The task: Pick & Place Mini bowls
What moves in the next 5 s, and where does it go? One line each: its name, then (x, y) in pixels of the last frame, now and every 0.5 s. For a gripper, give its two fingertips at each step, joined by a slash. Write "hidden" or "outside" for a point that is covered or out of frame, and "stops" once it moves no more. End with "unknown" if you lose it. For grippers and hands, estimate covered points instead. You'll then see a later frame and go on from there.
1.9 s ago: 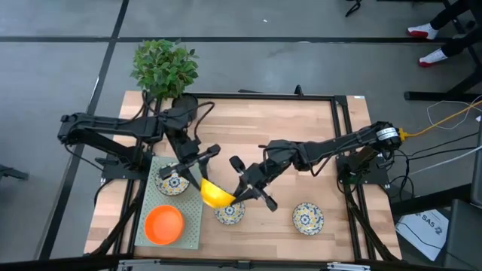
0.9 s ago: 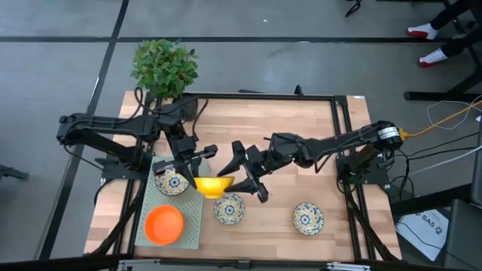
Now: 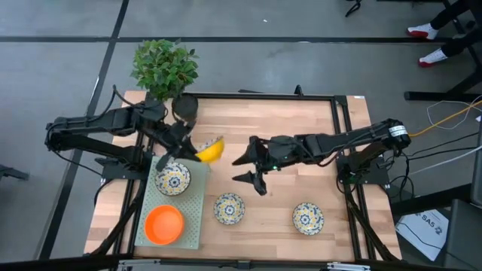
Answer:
yellow patterned mini bowl: (209, 150) (192, 138) (182, 139) (178, 153) (175, 167) (174, 172) (174, 176) stops
robot's left gripper: (201, 161)/(201, 161) (188, 150)/(188, 150) (181, 152)/(181, 152) (175, 164)/(175, 164) (163, 181)/(163, 182) (163, 185)/(163, 185) (163, 185)/(161, 187) (165, 187)/(161, 192) (166, 181)/(161, 186) (163, 177)/(159, 183) (166, 172)/(163, 178)
robot's right gripper: (232, 174)/(232, 160) (242, 171)/(245, 159) (244, 169)/(248, 157) (244, 168)/(248, 157) (244, 166)/(249, 155) (244, 164)/(249, 153) (244, 165)/(249, 153) (243, 164)/(248, 153) (245, 172)/(250, 162) (260, 203)/(266, 196) (278, 225)/(288, 219)

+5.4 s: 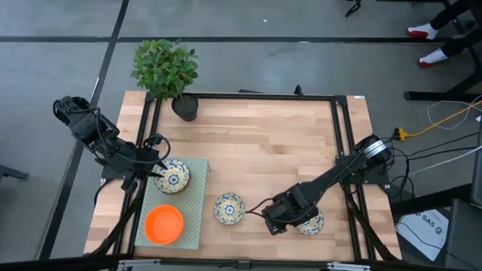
yellow patterned mini bowl: (308, 218) (307, 217) (306, 216) (305, 215) (292, 200) (278, 185) (250, 172) (237, 169) (230, 164) (231, 159) (231, 155)
robot's left gripper: (167, 170)/(164, 176) (167, 170)/(164, 176) (167, 170)/(164, 176) (167, 170)/(164, 176) (166, 167)/(163, 172) (167, 153)/(165, 160) (169, 145)/(166, 154) (185, 148)/(181, 157) (205, 142)/(197, 149) (219, 131)/(212, 138) (224, 139)/(216, 145)
robot's right gripper: (282, 230)/(294, 225) (285, 220)/(297, 215) (288, 219)/(295, 216) (290, 219)/(290, 219) (273, 206)/(273, 206) (264, 191)/(264, 191) (243, 180)/(243, 180) (237, 179)/(237, 178) (241, 178)/(240, 177) (245, 174)/(245, 173) (245, 167)/(244, 167)

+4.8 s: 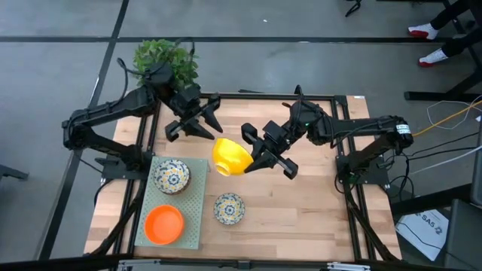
yellow patterned mini bowl: (231, 157) (232, 153) (232, 151) (230, 153) (226, 145) (215, 140) (205, 139) (196, 141) (188, 143) (178, 146) (176, 156)
robot's left gripper: (221, 132)/(213, 138) (223, 142)/(214, 147) (220, 144)/(214, 148) (214, 153)/(213, 153) (209, 150)/(208, 150) (196, 149)/(195, 150) (192, 140)/(192, 140) (189, 148)/(189, 148) (185, 154)/(184, 154) (175, 156)/(174, 157) (171, 168)/(171, 168)
robot's right gripper: (245, 168)/(244, 168) (245, 164)/(244, 163) (245, 155)/(244, 154) (246, 154)/(242, 150) (247, 148)/(237, 138) (255, 143)/(246, 132) (261, 146)/(256, 136) (263, 146)/(262, 136) (263, 149)/(263, 139) stops

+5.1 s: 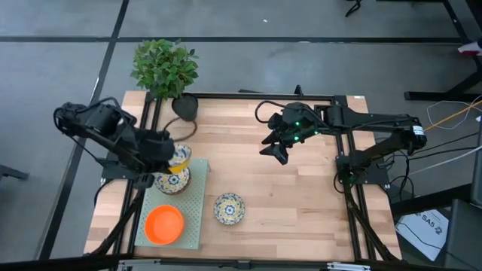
yellow patterned mini bowl: (175, 159) (174, 164) (173, 168) (174, 171) (173, 174) stops
robot's left gripper: (171, 172)/(171, 172) (169, 180)/(169, 181) (168, 182)/(168, 182) (174, 185)/(174, 186) (170, 188)/(169, 192) (172, 184)/(171, 191) (174, 167)/(173, 174) (176, 167)/(174, 174) (176, 173)/(173, 180) (177, 186)/(175, 193) (179, 188)/(177, 195)
robot's right gripper: (261, 152)/(263, 142) (259, 152)/(262, 143) (256, 153)/(258, 144) (254, 153)/(256, 144) (252, 153)/(255, 144) (251, 153)/(253, 143) (251, 165)/(251, 153) (252, 195)/(248, 182) (248, 204)/(242, 193) (247, 220)/(241, 208) (242, 225)/(237, 214)

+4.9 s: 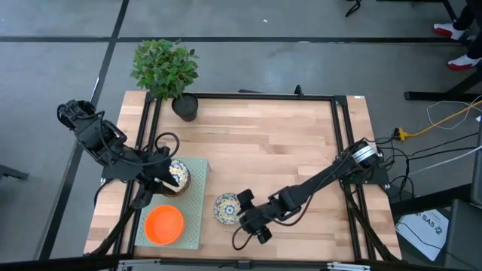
yellow patterned mini bowl: (229, 209) (229, 209) (228, 209) (231, 204) (232, 210) (242, 199) (243, 182) (243, 175) (244, 170) (244, 165) (245, 164)
robot's left gripper: (178, 187)/(176, 194) (180, 189)/(178, 196) (180, 189)/(178, 196) (180, 189)/(178, 196) (180, 189)/(178, 196) (180, 189)/(178, 196) (198, 177)/(195, 184) (218, 153)/(214, 160) (224, 151)/(219, 157) (232, 146)/(227, 152) (235, 156)/(229, 161)
robot's right gripper: (242, 226)/(237, 214) (242, 221)/(237, 210) (240, 218)/(236, 208) (237, 216)/(237, 215) (233, 223)/(233, 222) (242, 211)/(242, 211) (249, 193)/(249, 193) (250, 179)/(250, 179) (255, 173)/(254, 173) (258, 171)/(258, 170) (260, 171)/(260, 171)

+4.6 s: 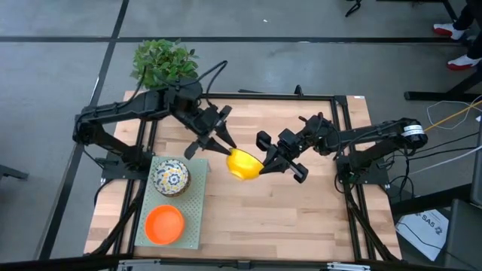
yellow patterned mini bowl: (244, 164) (245, 164) (247, 163) (248, 163) (244, 158) (240, 153) (225, 137) (207, 130) (187, 145) (176, 154) (176, 157)
robot's left gripper: (235, 147)/(230, 154) (235, 158)/(229, 163) (233, 164)/(231, 166) (234, 164)/(233, 164) (234, 160)/(234, 161) (227, 158)/(227, 158) (216, 150)/(216, 150) (203, 142)/(203, 143) (182, 157)/(182, 157) (171, 169)/(171, 169) (171, 171)/(171, 171)
robot's right gripper: (259, 171)/(259, 170) (260, 171)/(260, 170) (263, 168)/(262, 167) (259, 160)/(252, 150) (258, 156)/(249, 143) (255, 152)/(248, 140) (257, 153)/(251, 142) (262, 161)/(253, 150) (270, 165)/(263, 153) (289, 157)/(286, 144) (302, 159)/(300, 146)

